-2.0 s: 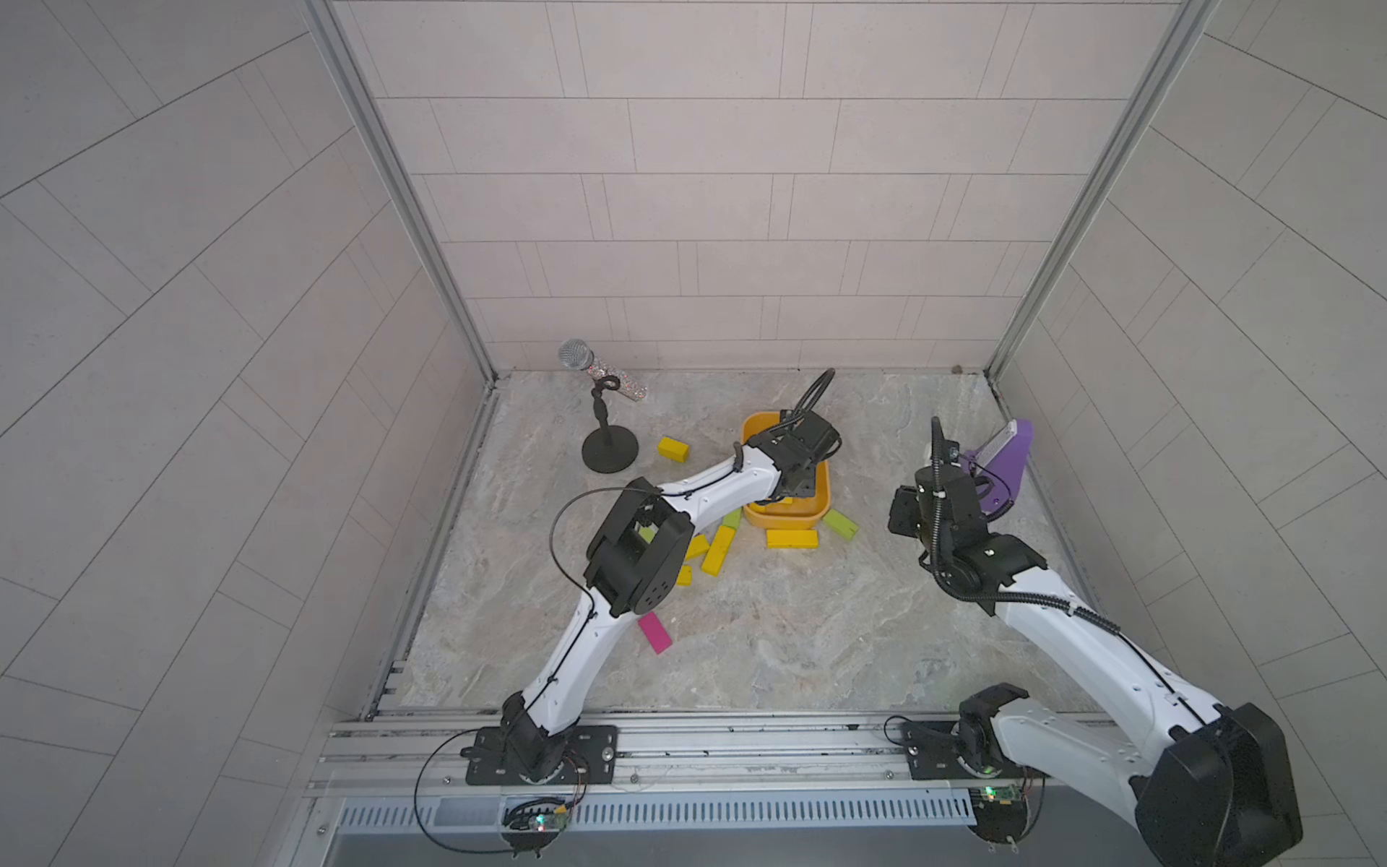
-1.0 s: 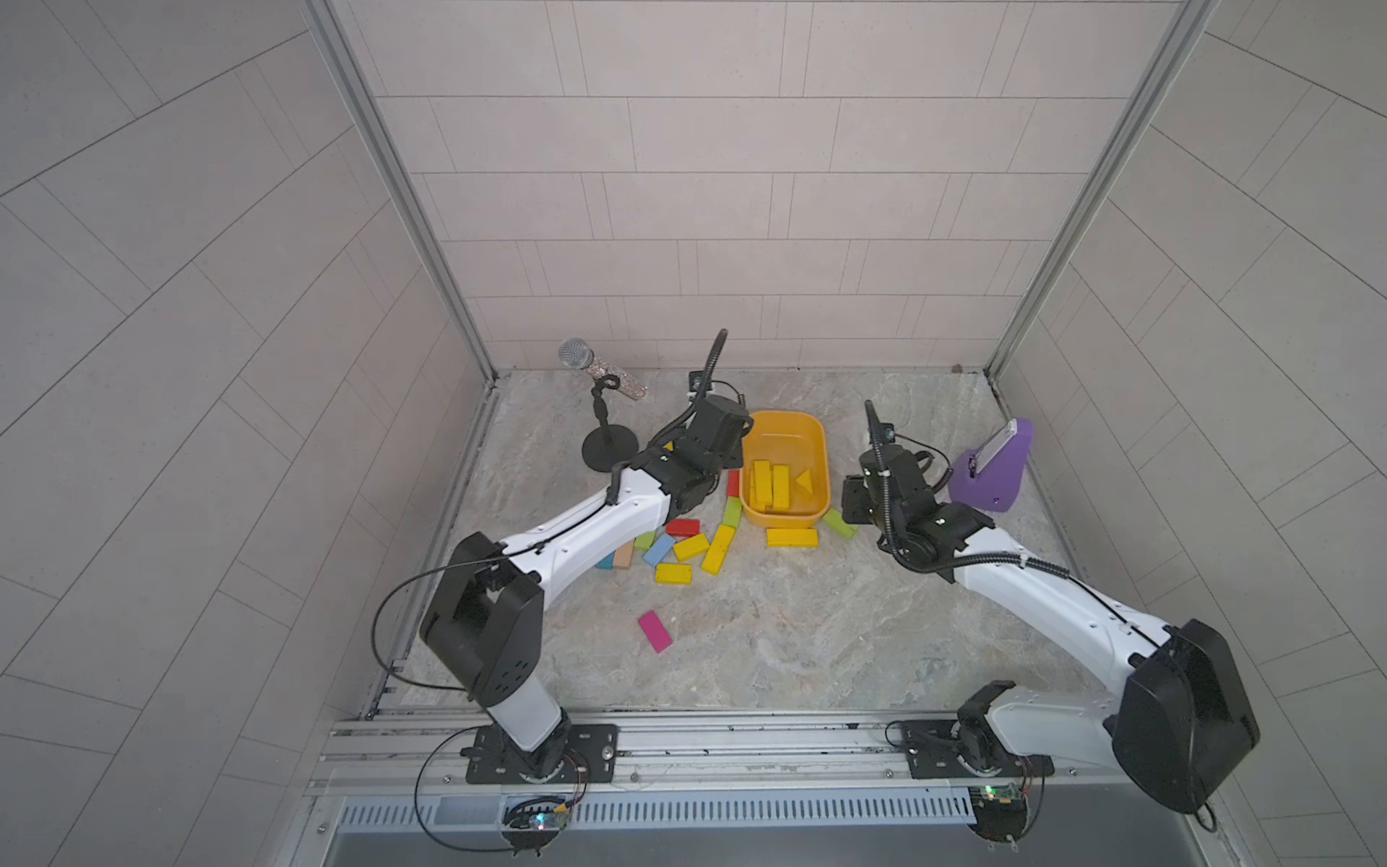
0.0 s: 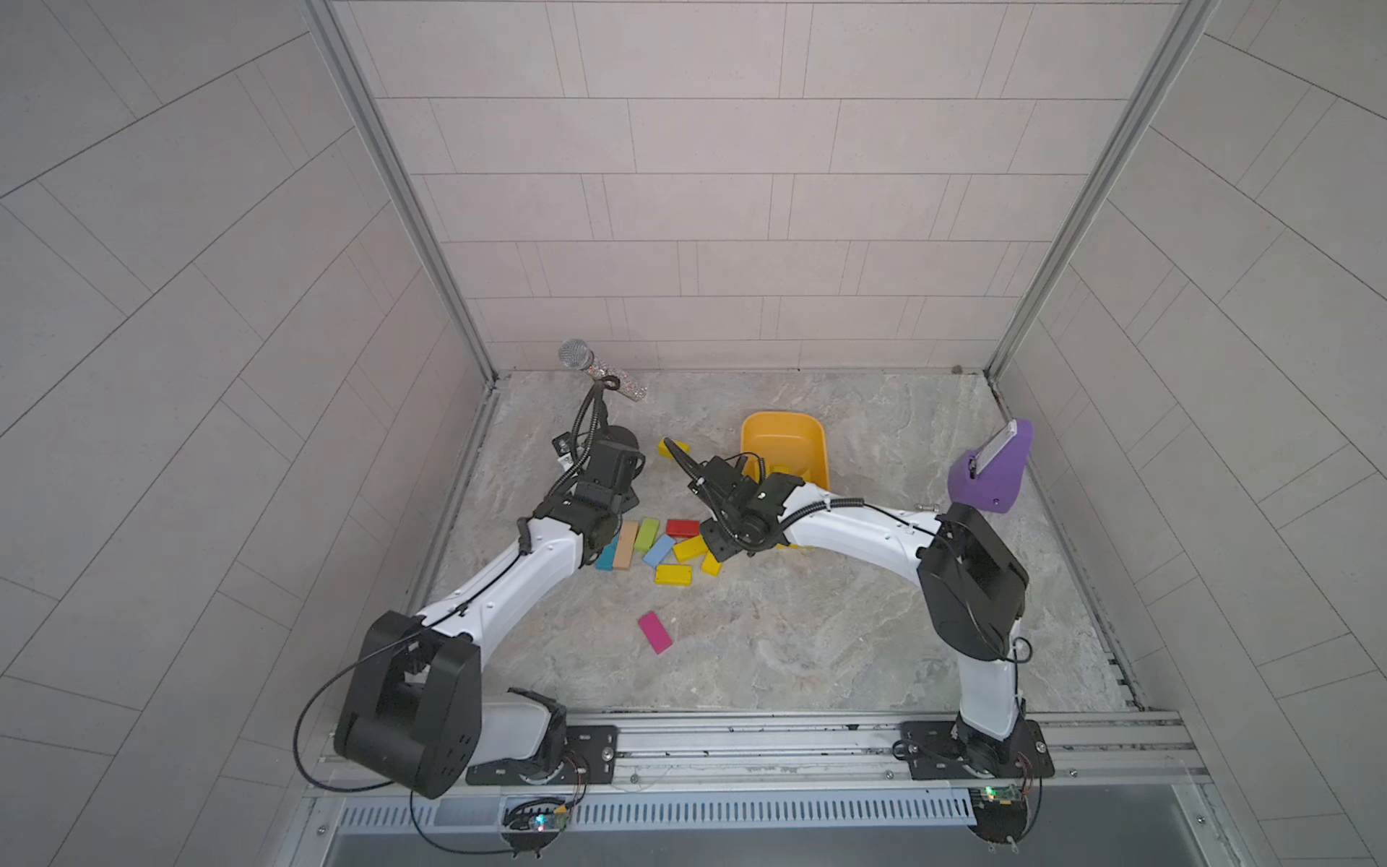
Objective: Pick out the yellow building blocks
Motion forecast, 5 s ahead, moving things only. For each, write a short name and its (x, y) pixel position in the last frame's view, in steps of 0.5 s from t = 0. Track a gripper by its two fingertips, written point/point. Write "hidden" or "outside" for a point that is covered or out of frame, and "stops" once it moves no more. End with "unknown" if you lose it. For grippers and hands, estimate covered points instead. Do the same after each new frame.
long yellow block: (720, 548) (720, 548) (720, 548) (721, 550) (735, 560) (744, 566) (746, 566) (746, 566) (746, 566) hidden (756, 564)
right gripper: (711, 553)/(735, 542) (707, 558)/(733, 544) (705, 561)/(733, 546) (703, 560)/(731, 545) (714, 567)/(742, 552) (727, 576)/(755, 560) (730, 577)/(759, 562) (728, 574)/(756, 559) (728, 572)/(756, 559) (744, 583)/(769, 566) (743, 575)/(770, 561)

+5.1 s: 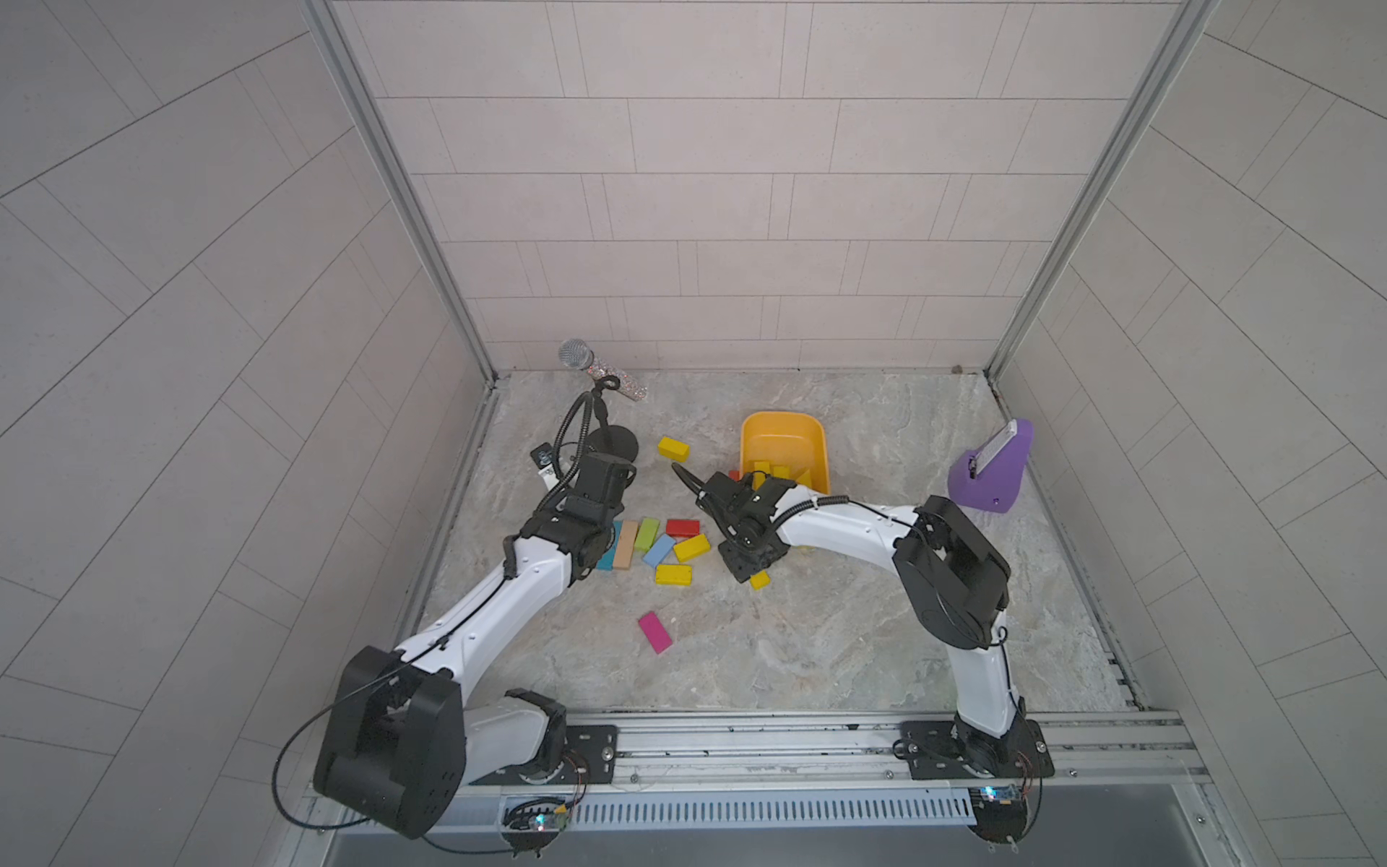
long yellow block: (756, 564) (756, 564) (756, 564) (767, 531) (782, 483) (794, 470) (798, 463) (794, 462) (791, 462) (791, 462) hidden
right gripper: (741, 572)/(769, 559) (746, 568)/(765, 559) (746, 568)/(765, 559) (754, 538)/(776, 529) (772, 481)/(791, 479) (783, 468)/(802, 468) (787, 461)/(806, 461) (783, 458)/(808, 457) (792, 460)/(821, 457) (805, 476)/(830, 470) (775, 506)/(799, 496)

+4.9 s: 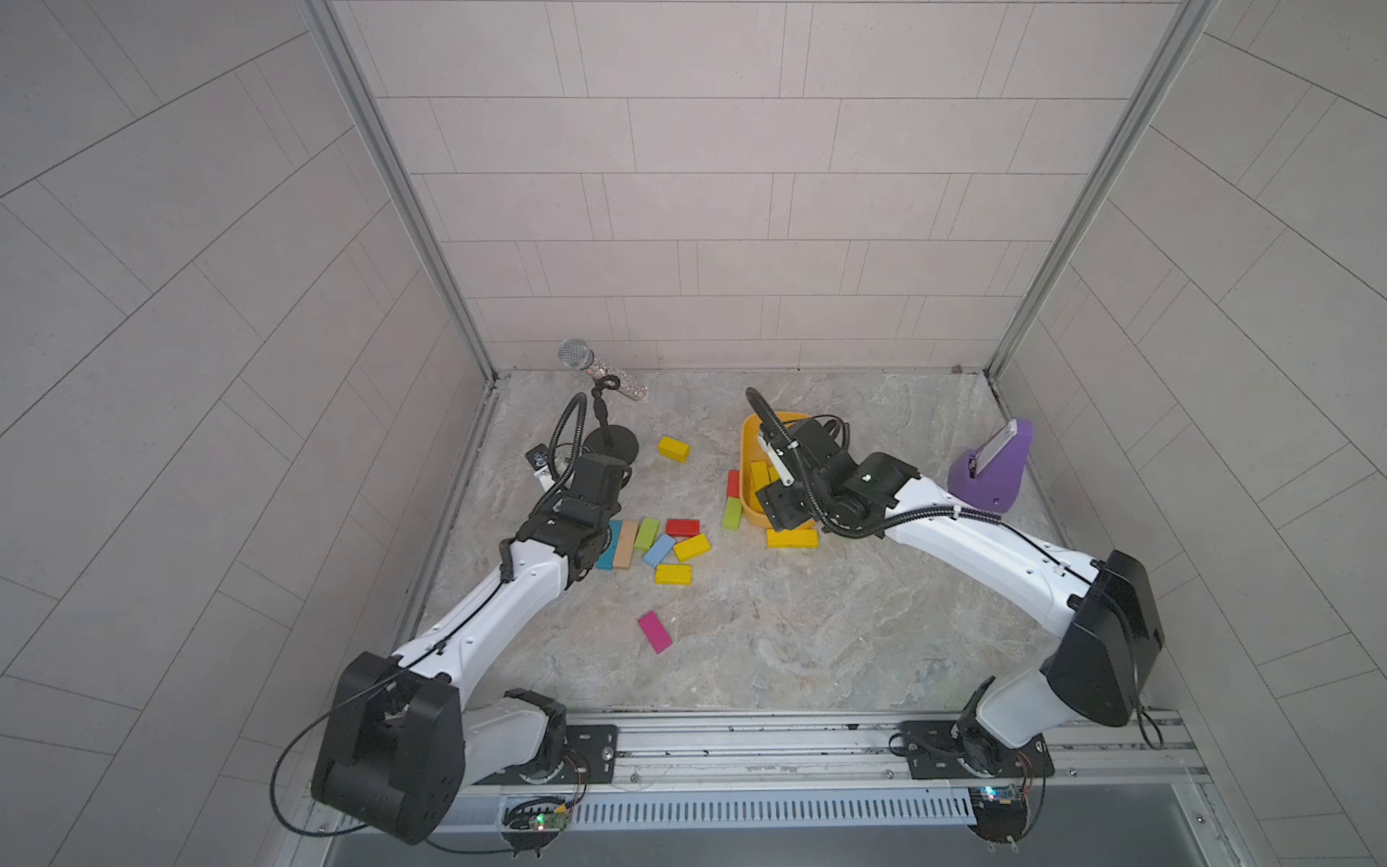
left gripper: (589, 522)/(613, 527) (589, 522)/(613, 527) (600, 520)/(624, 514) (677, 485)/(701, 473) (695, 472)/(719, 454) (678, 468)/(703, 447) (668, 467)/(690, 445) (671, 465)/(685, 444) (672, 464)/(683, 444) (672, 489)/(686, 473) (686, 494)/(703, 486)
right gripper: (767, 514)/(791, 503) (795, 483)/(821, 477) (756, 477)/(780, 466) (799, 483)/(825, 476) (817, 490)/(843, 484) (827, 498)/(853, 493) (833, 501)/(859, 496) stops

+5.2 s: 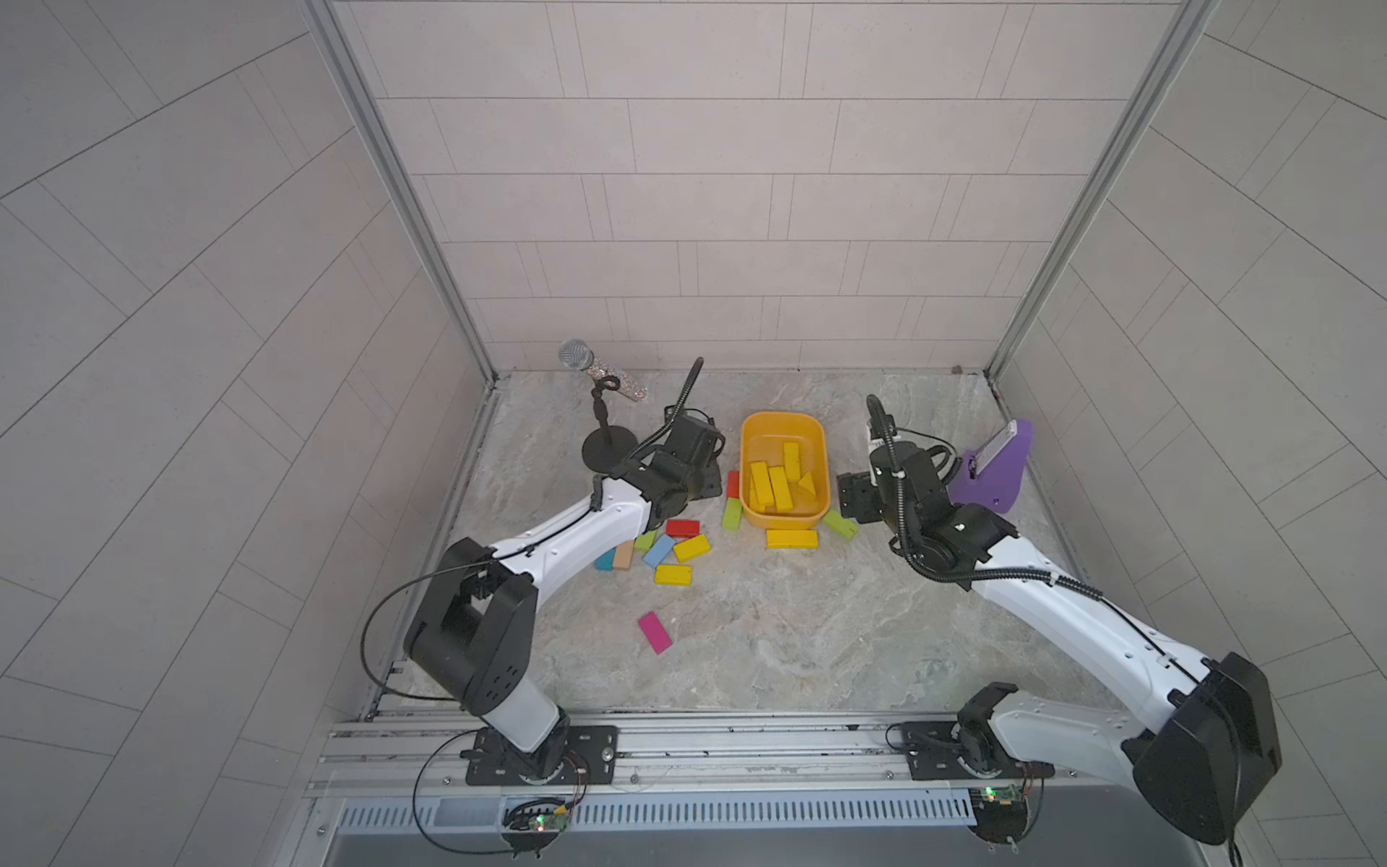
left gripper: (693, 494)/(711, 490) (748, 502)/(765, 503) (789, 505)/(806, 509) (793, 501)/(815, 507) (759, 494)/(784, 499) (655, 503)/(680, 500) (600, 518)/(623, 504) (589, 523)/(611, 508) stops
right gripper: (841, 503)/(867, 501) (849, 502)/(875, 501) (854, 501)/(880, 501) (854, 501)/(880, 501) (850, 494)/(875, 494) (784, 515)/(806, 504) (730, 545)/(744, 522) (706, 547)/(716, 524) (695, 554)/(701, 529) (691, 560)/(695, 534) (689, 565)/(691, 539)

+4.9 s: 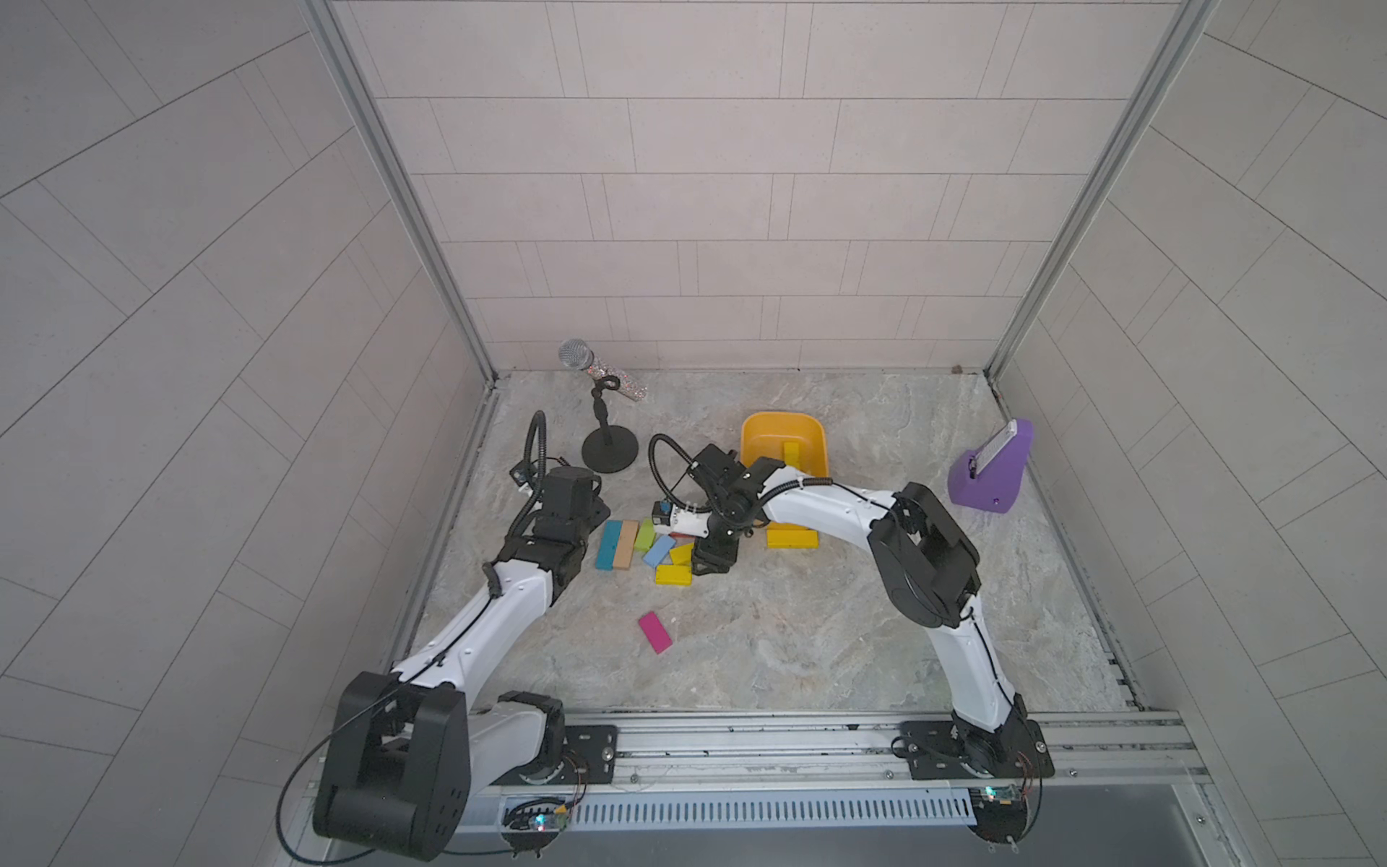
short yellow block: (687, 553) (687, 553) (685, 553) (684, 553) (683, 555) (688, 539) (707, 504) (758, 460) hidden hidden (774, 464)
right gripper: (689, 566)/(691, 540) (687, 564)/(688, 538) (687, 564)/(685, 541) (687, 564)/(682, 545) (685, 564)/(680, 546) (688, 547)/(688, 530) (705, 515)/(710, 495) (752, 469)/(765, 456) (765, 468)/(782, 459) stops

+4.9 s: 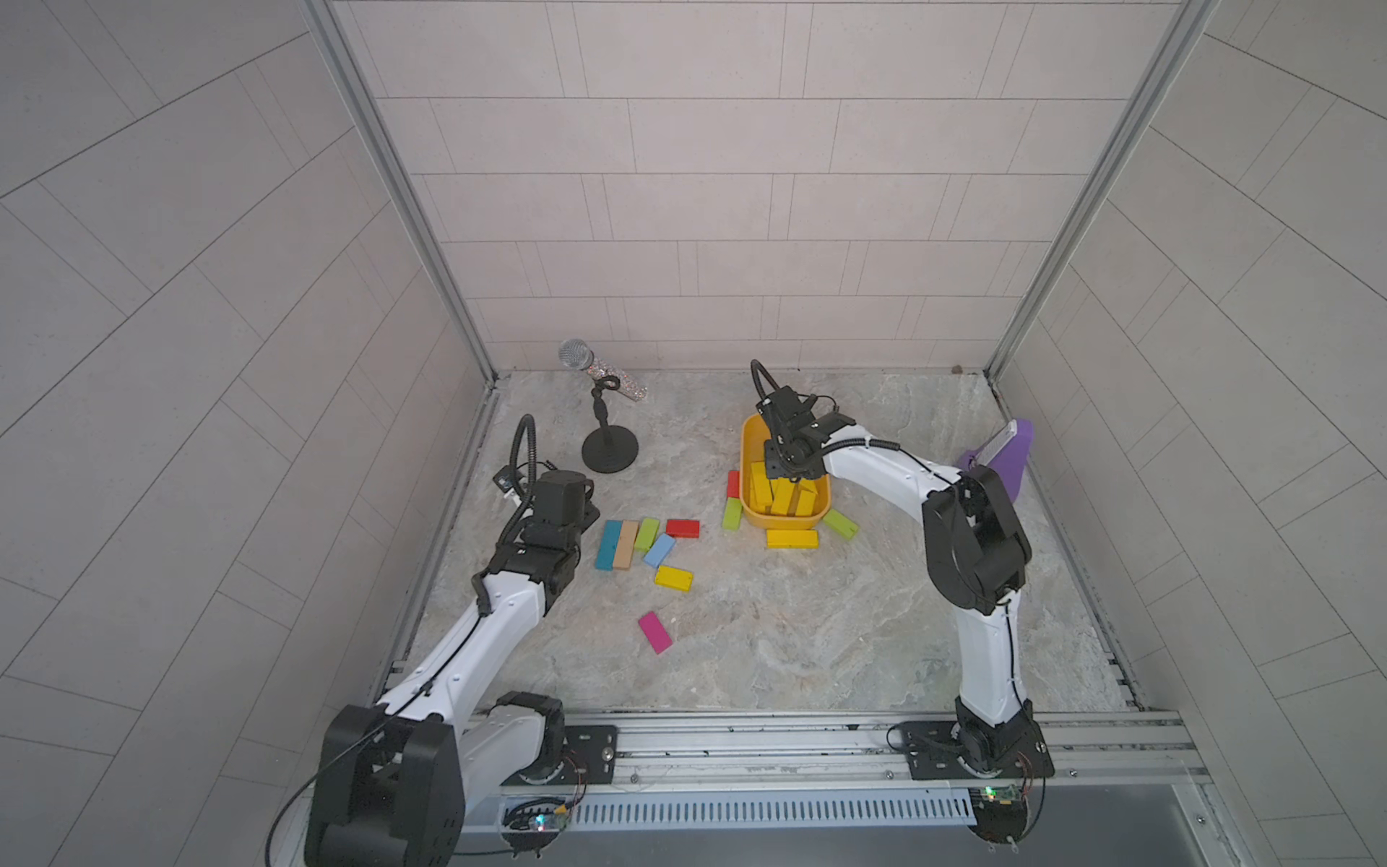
yellow rectangular block: (674, 579) (674, 579) (674, 579) (674, 579) (674, 579) (674, 579) (675, 579) (685, 555) (740, 474) hidden hidden
right gripper: (767, 466)/(791, 457) (742, 505)/(763, 491) (715, 537)/(734, 519) (688, 568)/(704, 547) (670, 590)/(684, 567) (670, 588)/(681, 569) (671, 587)/(682, 570) (682, 563)/(693, 546) (736, 485)/(751, 469) (757, 475)/(773, 464) (764, 479)/(783, 470)

